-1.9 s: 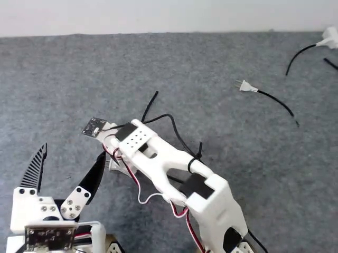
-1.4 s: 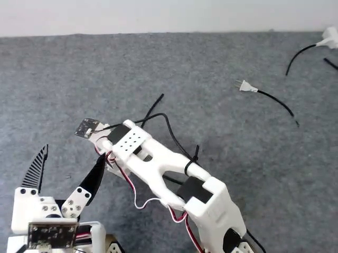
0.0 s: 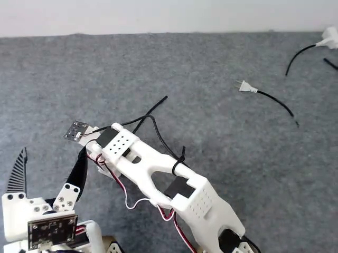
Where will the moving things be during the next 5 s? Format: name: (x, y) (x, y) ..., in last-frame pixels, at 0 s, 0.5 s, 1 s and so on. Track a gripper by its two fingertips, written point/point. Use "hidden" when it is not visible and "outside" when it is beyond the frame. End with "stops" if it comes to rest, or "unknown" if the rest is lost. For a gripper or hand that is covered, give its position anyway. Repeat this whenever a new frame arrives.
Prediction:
white plug with black cord: (115, 163) (116, 161) hidden hidden (119, 145) hidden hidden hidden hidden (129, 141) (125, 141)
left gripper: (25, 147)/(86, 146) (27, 148)/(87, 147) (17, 151)/(82, 144) (25, 145)/(88, 141) (33, 139)/(94, 138) (41, 133)/(96, 133) (52, 134)/(101, 135) (59, 135)/(106, 137) (62, 134)/(107, 138) (10, 145)/(58, 131) (7, 154)/(43, 135)
right gripper: (107, 168)/(111, 157) (108, 166)/(112, 155) (107, 155)/(111, 144) (108, 152)/(113, 140) (109, 149)/(114, 136) (110, 151)/(115, 138) (111, 154)/(116, 140) (112, 154)/(117, 141) (111, 155)/(116, 142) (119, 145)/(121, 134) (117, 147)/(117, 136)

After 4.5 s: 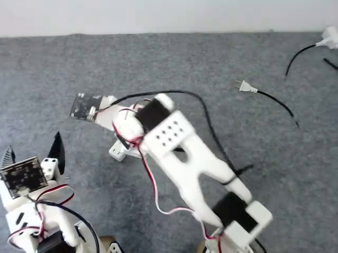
white plug with black cord: (129, 141) (125, 141) (121, 141) (116, 141) (116, 143) (116, 140) (116, 136) (115, 135) (114, 135) (114, 136) (116, 134)
left gripper: (10, 145)/(58, 131) (7, 154)/(43, 135) (3, 163)/(29, 138) (0, 171)/(14, 142) (0, 175)/(17, 145) (0, 175)/(17, 145) (0, 175)/(17, 145) (0, 174)/(17, 144) (0, 173)/(16, 144) stops
right gripper: (119, 145)/(121, 134) (117, 147)/(117, 136) (114, 148)/(112, 137) (111, 150)/(107, 139) (111, 151)/(107, 140) (111, 150)/(106, 139) (110, 147)/(104, 137) (109, 146)/(103, 136) (109, 146)/(102, 137) (108, 147)/(101, 138) (111, 145)/(104, 135)

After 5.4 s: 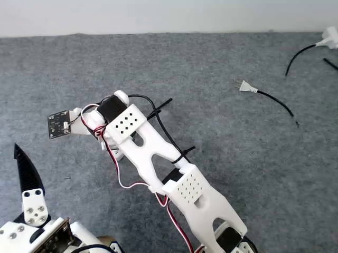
white plug with black cord: (118, 137) (120, 148) (129, 167) (129, 167) (129, 167) (129, 170) (129, 174) (127, 182) stops
left gripper: (0, 171)/(15, 143) (0, 171)/(15, 143) (0, 169)/(15, 142) (0, 169)/(15, 143) (0, 169)/(15, 143) (0, 169)/(16, 144) (0, 170)/(18, 145) (0, 170)/(18, 146) (0, 174)/(20, 148) (0, 186)/(30, 156) (0, 196)/(37, 164)
right gripper: (114, 148)/(106, 138) (115, 151)/(106, 133) (117, 160)/(110, 137) (116, 171)/(109, 147) (114, 159)/(111, 135) (116, 165)/(111, 142) (118, 176)/(112, 154) (116, 185)/(109, 165) (109, 187)/(103, 165) (110, 196)/(104, 173) (118, 194)/(111, 175)

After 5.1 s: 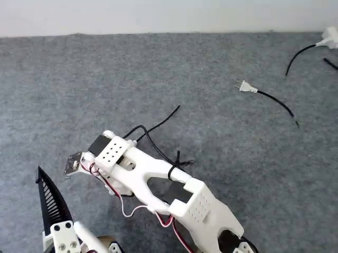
white plug with black cord: (126, 182) (126, 181) (124, 178) (119, 168) (116, 147) (114, 134) hidden (117, 165) (111, 173) hidden hidden
left gripper: (0, 198)/(39, 166) (0, 198)/(39, 166) (0, 198)/(41, 167) (0, 196)/(45, 169) (0, 190)/(53, 168) (9, 179)/(70, 166) (30, 164)/(96, 162) (45, 153)/(106, 160) (54, 143)/(110, 155) (59, 140)/(112, 155) (35, 146)/(86, 148)
right gripper: (119, 194)/(112, 175) (118, 191)/(112, 174) (116, 185)/(112, 172) (112, 173)/(111, 161) (107, 151)/(109, 139) (108, 143)/(113, 130) (114, 156)/(118, 143) (108, 170)/(112, 156) (108, 178)/(112, 164) (117, 176)/(122, 161) (119, 164)/(124, 150)

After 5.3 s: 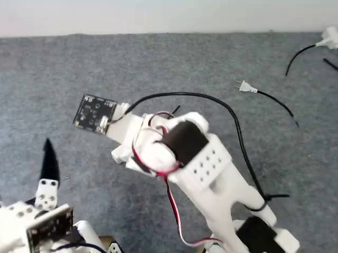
white socket with black cord: (130, 145) (130, 145) (130, 145) (130, 145) (130, 145) (130, 145) (130, 145) (130, 145) (132, 145) (136, 149) hidden
left gripper: (0, 155)/(48, 138) (11, 155)/(68, 146) (43, 154)/(90, 158) (76, 153)/(113, 170) (109, 152)/(136, 182) (107, 147)/(135, 180) (110, 144)/(138, 173) (110, 143)/(133, 164) (111, 147)/(125, 166) (127, 152)/(138, 168) (145, 161)/(155, 178)
right gripper: (119, 153)/(124, 140) (129, 138)/(135, 125) (136, 137)/(143, 124) (143, 135)/(150, 123) (150, 134)/(157, 122) (151, 134)/(158, 122) (152, 136)/(160, 124) (158, 145)/(166, 133) (161, 148)/(169, 136) stops

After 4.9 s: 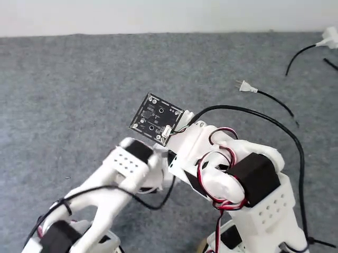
white plug with black cord: hidden hidden hidden hidden hidden hidden (172, 164) (179, 167) (173, 148) (172, 144) (172, 147)
left gripper: (145, 161)/(155, 178) (145, 160)/(153, 178) (145, 161)/(151, 185) (144, 164)/(150, 203) (140, 164)/(148, 215) (90, 148)/(115, 179) (35, 121)/(68, 147) (5, 116)/(42, 140) (0, 116)/(38, 140) stops
right gripper: (163, 149)/(170, 136) (163, 149)/(170, 136) (163, 150)/(171, 137) (165, 153)/(172, 140) (171, 159)/(178, 147) (170, 161)/(176, 149) (163, 167)/(166, 154) (173, 176)/(168, 165) (170, 158)/(162, 149) (170, 154)/(161, 145) (170, 157)/(161, 149)

